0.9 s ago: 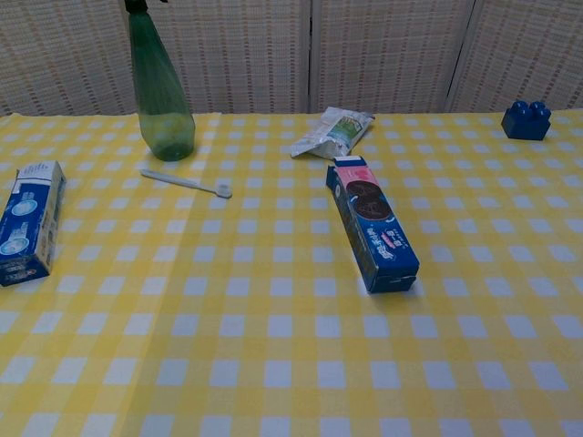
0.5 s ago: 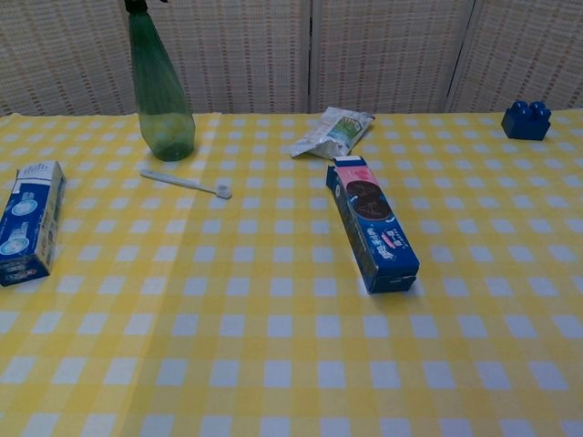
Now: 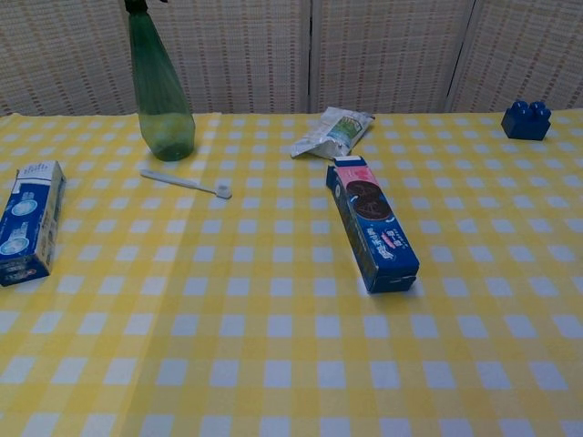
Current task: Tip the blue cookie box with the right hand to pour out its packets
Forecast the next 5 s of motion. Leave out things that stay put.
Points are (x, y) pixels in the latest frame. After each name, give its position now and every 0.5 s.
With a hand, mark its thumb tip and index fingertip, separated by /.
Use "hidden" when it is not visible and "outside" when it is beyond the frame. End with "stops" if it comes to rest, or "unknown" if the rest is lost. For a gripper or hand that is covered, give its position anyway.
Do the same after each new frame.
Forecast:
blue cookie box: (372, 225) (372, 225) (369, 225) (350, 231) (313, 246) (315, 246) (318, 244) (330, 234) (336, 223) (340, 217) (340, 218)
right robot hand: outside (507, 153)/(455, 147) (429, 174)/(392, 171) (374, 187)/(342, 186) (325, 202)/(289, 195) (314, 222)/(263, 201) (305, 297)/(246, 277) (345, 282)/(289, 257) (390, 243)/(334, 191) (412, 227)/(360, 161) (404, 238)/(365, 185)

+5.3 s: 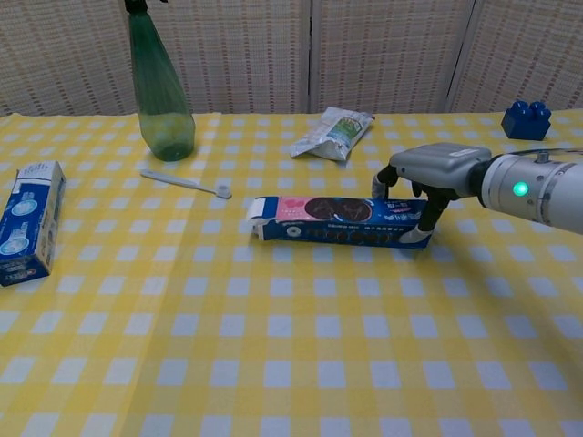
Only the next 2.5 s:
blue cookie box: (342, 221) (334, 177) (377, 112) (374, 93) (346, 141) (366, 211)
small blue cookie packet: hidden hidden hidden (333, 170) (348, 170) (348, 170)
right robot hand: (402, 239)/(377, 200) (392, 175)/(363, 130) (410, 112)/(386, 58) (410, 91)/(390, 28) (390, 138)/(366, 80) (410, 167)/(370, 75)

